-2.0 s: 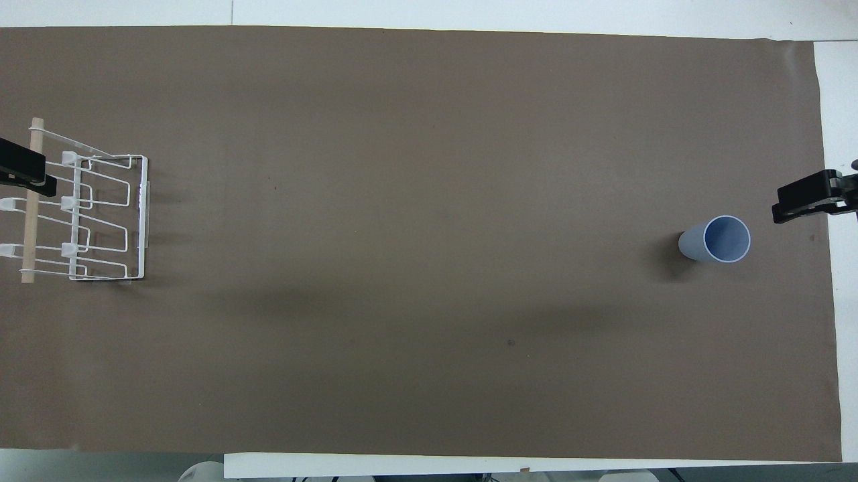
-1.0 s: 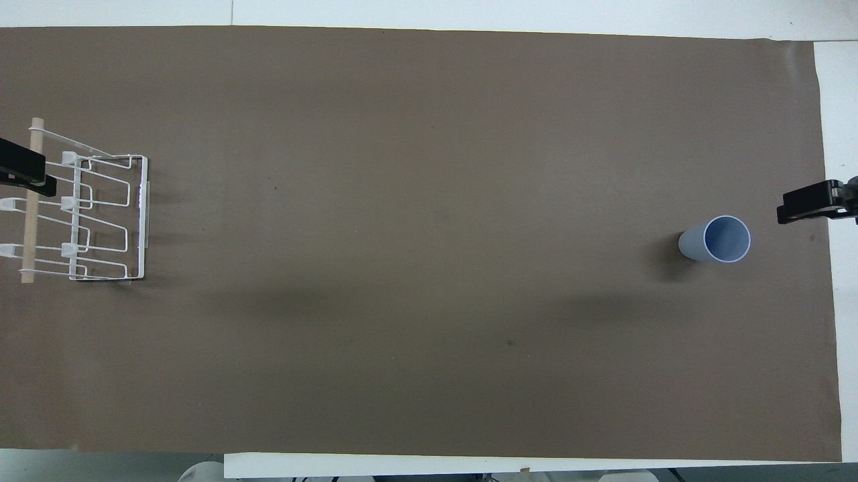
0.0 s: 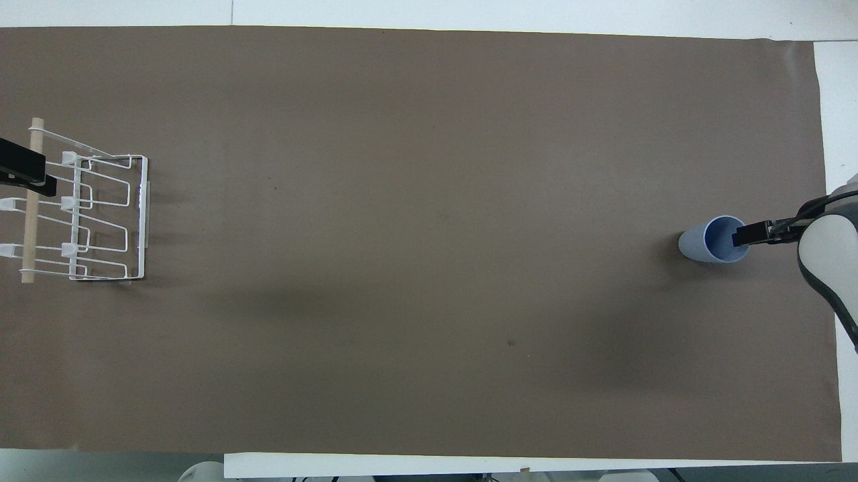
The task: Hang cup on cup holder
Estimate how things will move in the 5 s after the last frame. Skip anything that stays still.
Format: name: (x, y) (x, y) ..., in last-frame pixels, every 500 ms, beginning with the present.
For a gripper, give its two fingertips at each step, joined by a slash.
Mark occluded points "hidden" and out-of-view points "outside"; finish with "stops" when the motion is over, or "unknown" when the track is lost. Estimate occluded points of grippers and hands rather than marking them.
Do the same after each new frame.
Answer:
blue plastic cup: (716, 240) (716, 240) (716, 240) (704, 236) (631, 215) (515, 191) (380, 179) (319, 205) stops
robot's left gripper: (46, 187)/outside (46, 187)/outside (47, 188)/outside (47, 188)/outside (77, 162)/(10, 196) (152, 127)/(111, 191) (215, 141)/(208, 216) (259, 151)/(253, 225) (301, 177)/(291, 243) (303, 187)/(294, 233) (302, 185)/(294, 228)
robot's right gripper: (783, 236)/(735, 239) (772, 235)/(729, 238) (740, 237)/(726, 238) (725, 238)/(723, 238) (638, 218)/(637, 218) (517, 199)/(517, 198) (393, 200)/(392, 198) (339, 223)/(338, 221) (333, 229)/(332, 227) stops

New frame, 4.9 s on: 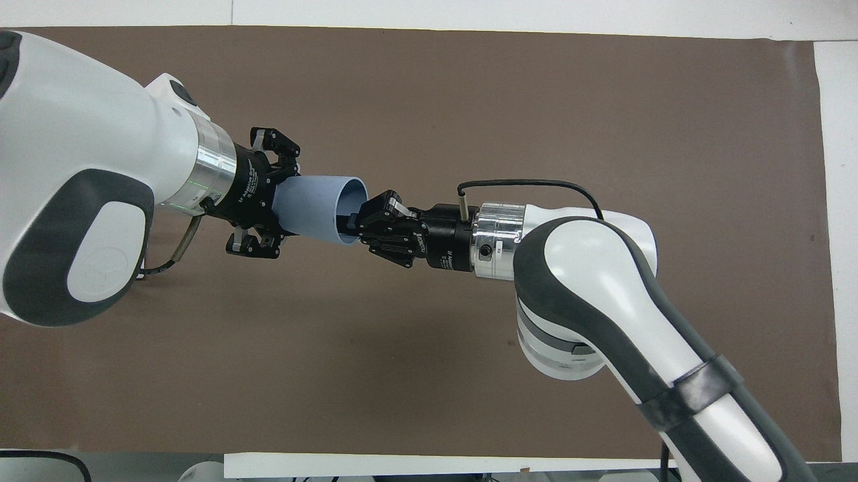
blue plastic cup: (320, 209) (311, 206) (266, 196) (196, 183) (117, 169) (46, 135) (26, 127) (30, 131) (42, 132) hidden hidden
robot's left gripper: (303, 186)/(294, 229) (297, 184)/(289, 227) (261, 173)/(253, 216) (147, 160)/(137, 202) (61, 135)/(46, 177) outside (17, 112)/(1, 148) outside (20, 111)/(5, 145) (35, 109)/(13, 160) (19, 98)/outside
robot's right gripper: (334, 228)/(332, 226) (339, 231)/(331, 217) (420, 220)/(403, 179) (616, 234)/(590, 212) (740, 222)/(691, 223) outside/(801, 217) outside/(848, 229) outside/(831, 241) outside/(833, 240) outside/(825, 239) outside/(823, 238)

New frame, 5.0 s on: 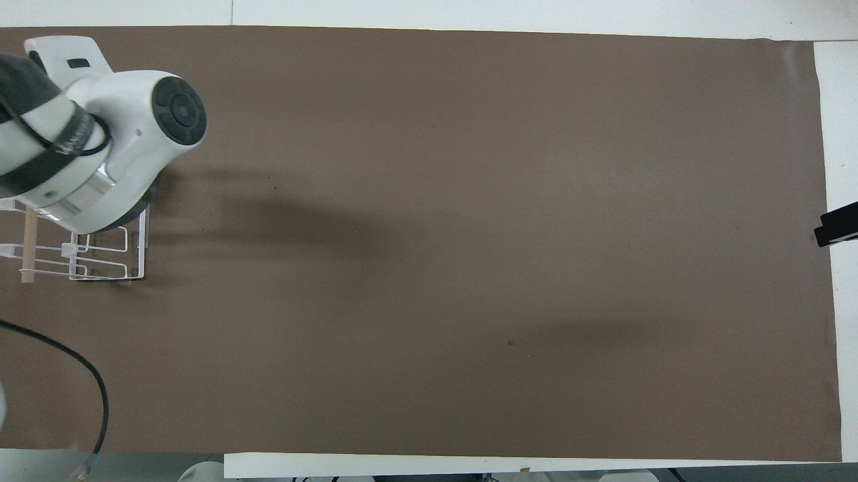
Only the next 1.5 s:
robot's left gripper: (18, 98)/outside (4, 133)/outside (45, 196)/outside (46, 196)/outside

